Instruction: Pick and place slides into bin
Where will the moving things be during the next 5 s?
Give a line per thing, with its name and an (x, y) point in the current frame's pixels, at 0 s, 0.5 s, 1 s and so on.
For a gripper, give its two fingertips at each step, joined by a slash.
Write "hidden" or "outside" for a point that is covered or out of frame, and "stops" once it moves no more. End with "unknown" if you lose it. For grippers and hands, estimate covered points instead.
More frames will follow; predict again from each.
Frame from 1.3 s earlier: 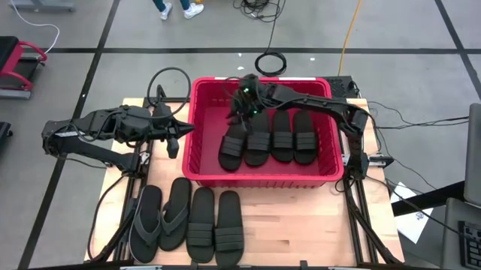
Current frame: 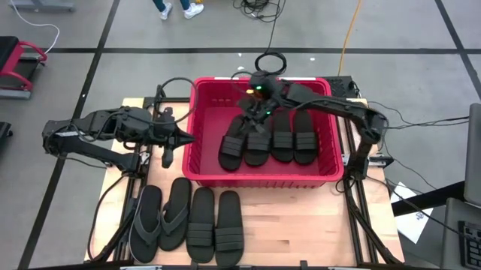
robot's left gripper: (196, 140)/(196, 141) (184, 141)/(184, 141) (186, 138)/(186, 138) (200, 133)/(200, 133) (200, 155)/(200, 155) (195, 204)/(195, 204) (199, 234)/(199, 234) (237, 238)/(236, 245) (226, 221)/(225, 234) (223, 228)/(221, 240) (226, 244)/(225, 246)
robot's right gripper: (235, 134)/(235, 134) (275, 131)/(275, 131) (298, 141)/(298, 141) (304, 156)/(304, 156) (303, 139)/(303, 139) (302, 138)/(302, 138) (301, 139)/(301, 139) (304, 151)/(304, 151) stops

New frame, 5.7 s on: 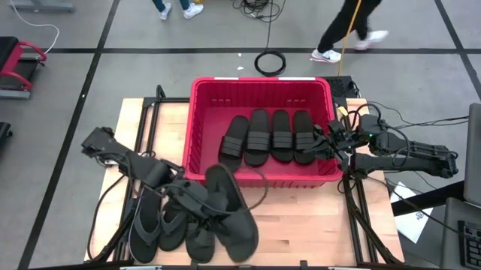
black slide sandal: (232, 212) (240, 151) (253, 122) (253, 106) (250, 101) (251, 105) (248, 118) (250, 129) (253, 131) (251, 133) (248, 135)
robot's left gripper: (229, 234)/(229, 234) (252, 168)/(252, 168) (269, 133)/(269, 133) (271, 119)/(271, 119) (268, 117)/(268, 117) (269, 124)/(269, 124) (252, 121)/(252, 121) (256, 130)/(256, 130) (261, 134)/(261, 134) (263, 141)/(263, 141) (260, 147)/(260, 147)
robot's right gripper: (305, 153)/(305, 153) (306, 140)/(305, 139) (296, 136)/(290, 130) (289, 127)/(284, 123) (285, 116)/(282, 114) (286, 121)/(284, 113) (291, 133)/(292, 120) (280, 129)/(283, 119) (276, 130)/(279, 121) (273, 134)/(275, 125) (261, 134)/(263, 125)

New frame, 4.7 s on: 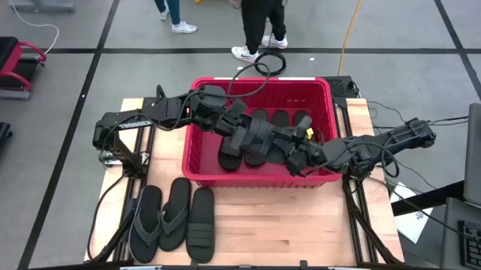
black slide sandal: (250, 135) (246, 135) (242, 133) (249, 123) (272, 115) (291, 126) (300, 134) (302, 138) stops
robot's left gripper: (262, 145)/(262, 145) (258, 150)/(258, 150) (253, 152)/(253, 153) (229, 132)/(227, 140) (215, 114)/(214, 123) (205, 93)/(205, 105) (185, 87)/(184, 98) (182, 89)/(181, 100) stops
robot's right gripper: (269, 135)/(271, 126) (257, 134)/(259, 128) (257, 133)/(257, 133) (272, 119)/(272, 119) (289, 116)/(289, 116) (303, 124)/(303, 124) (308, 129)/(308, 129) (308, 144)/(308, 144) (305, 153)/(309, 150) (304, 156)/(309, 151) (290, 150)/(293, 144)

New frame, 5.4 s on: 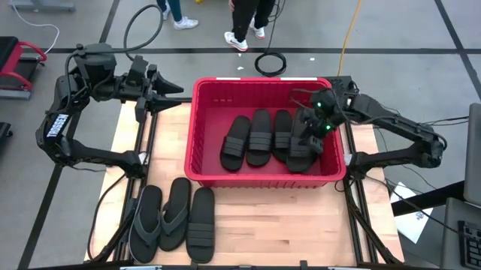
black slide sandal: (302, 140) (302, 140) (302, 140) (304, 139) (306, 139) (308, 139) (310, 140) stops
robot's left gripper: (183, 91)/(181, 102) (183, 90)/(181, 101) (182, 93)/(181, 104) (182, 93)/(181, 104) (182, 94)/(181, 105) (182, 94)/(181, 105) (182, 93)/(181, 104) (182, 93)/(181, 103) (182, 93)/(181, 103) (182, 92)/(181, 104) (170, 130)/(168, 135)
robot's right gripper: (298, 144)/(299, 138) (299, 142)/(300, 136) (302, 144)/(302, 139) (303, 140)/(304, 134) (304, 148)/(305, 142) (315, 147)/(315, 146) (319, 149)/(319, 149) (317, 149)/(317, 145) (317, 148)/(318, 141) (310, 135)/(313, 127) (304, 114)/(304, 114)

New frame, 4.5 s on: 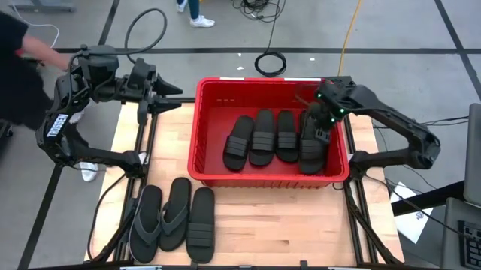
black slide sandal: (201, 225) (201, 225) (201, 225) (201, 225) (201, 225) (201, 225) (201, 225) (196, 225) (186, 213) (183, 150) (219, 113)
robot's left gripper: (182, 92)/(181, 104) (170, 130)/(168, 135) (159, 152)/(159, 152) (175, 171)/(175, 171) (175, 214)/(175, 214) (187, 222)/(186, 224) (196, 223)/(193, 234) (193, 234)/(190, 240) (171, 255)/(171, 256) (169, 158)/(169, 158) (215, 124)/(215, 124)
robot's right gripper: (310, 135)/(313, 127) (304, 114)/(304, 114) (292, 142)/(292, 142) (296, 148)/(295, 148) (295, 159)/(295, 159) (296, 158)/(296, 158) (304, 157)/(304, 156) (306, 156)/(305, 155) (306, 156)/(305, 155) (297, 133)/(297, 132) (284, 122)/(286, 115)

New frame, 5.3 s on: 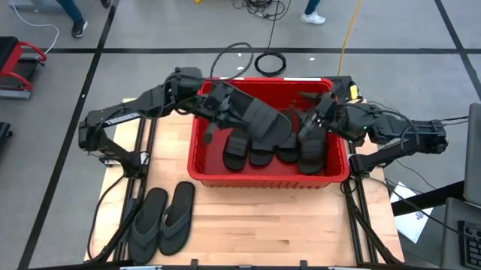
black slide sandal: (250, 115) (259, 103) (252, 95) (251, 105) (250, 115) (250, 124) (248, 130) (248, 122) (249, 117) (251, 119) (263, 128)
robot's left gripper: (246, 125)/(245, 125) (253, 109)/(253, 109) (247, 102)/(247, 102) (248, 108)/(248, 108) (247, 109)/(247, 109) (242, 124)/(242, 124) (241, 132)/(241, 132) (245, 115)/(245, 115) (248, 117)/(248, 117) (247, 117)/(246, 118) (228, 90)/(222, 93)
robot's right gripper: (290, 105)/(298, 94) (291, 101)/(301, 90) (294, 103)/(302, 91) (273, 105)/(280, 93) (272, 111)/(279, 100) (279, 120)/(281, 112) (276, 123)/(276, 115) (272, 121)/(273, 108) (258, 121)/(260, 109) (265, 116)/(265, 116) (281, 121)/(282, 121)

